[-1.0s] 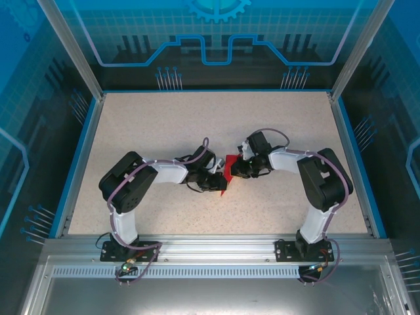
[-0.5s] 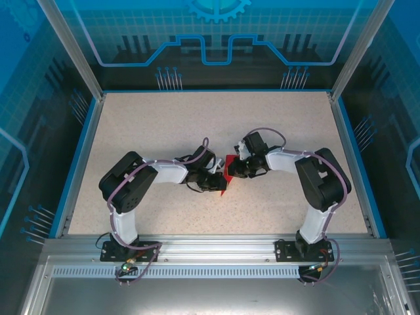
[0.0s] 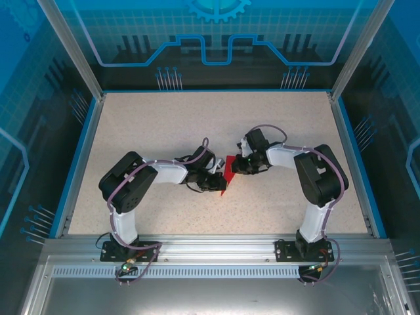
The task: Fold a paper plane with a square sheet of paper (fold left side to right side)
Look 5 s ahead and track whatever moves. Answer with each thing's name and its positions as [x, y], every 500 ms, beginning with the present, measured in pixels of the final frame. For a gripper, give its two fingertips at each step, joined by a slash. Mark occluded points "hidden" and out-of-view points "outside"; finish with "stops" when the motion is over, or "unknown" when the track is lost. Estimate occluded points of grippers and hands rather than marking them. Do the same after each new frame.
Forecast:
red paper plane: [229, 171] [229, 171] [230, 170] [228, 173] [226, 171] [223, 168] [233, 181] [235, 183] [235, 183] [233, 182] [236, 154]
robot's left gripper: [224, 189]/[225, 189] [224, 189]/[225, 189] [223, 189]/[226, 189] [207, 172]/[218, 173] [197, 175]/[210, 176] [189, 172]/[204, 172] [184, 173]/[200, 174] [184, 173]/[201, 174] [183, 174]/[202, 175] stops
robot's right gripper: [233, 171]/[234, 171] [236, 165]/[237, 166] [245, 152]/[248, 153] [227, 171]/[242, 172] [230, 178]/[237, 179] [227, 170]/[227, 170] [241, 189]/[242, 190] [242, 182]/[251, 183] [233, 193]/[243, 193] [232, 194]/[236, 194] [236, 161]/[237, 161]

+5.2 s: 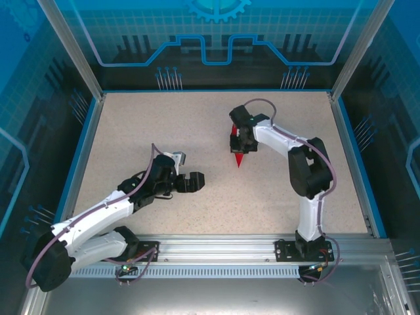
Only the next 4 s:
robot's left gripper: [183, 179]/[203, 179] [183, 181]/[203, 181] [184, 182]/[204, 181] [177, 178]/[196, 174] [152, 164]/[173, 158] [132, 163]/[157, 159] [135, 162]/[159, 162] [140, 154]/[162, 156] [141, 151]/[163, 153]
robot's right gripper: [238, 152]/[238, 152] [237, 154]/[238, 154] [236, 155]/[239, 155] [241, 147]/[248, 146] [273, 151]/[288, 151] [290, 164]/[313, 169] [283, 160]/[305, 161] [276, 149]/[298, 149] [273, 149]/[294, 147]

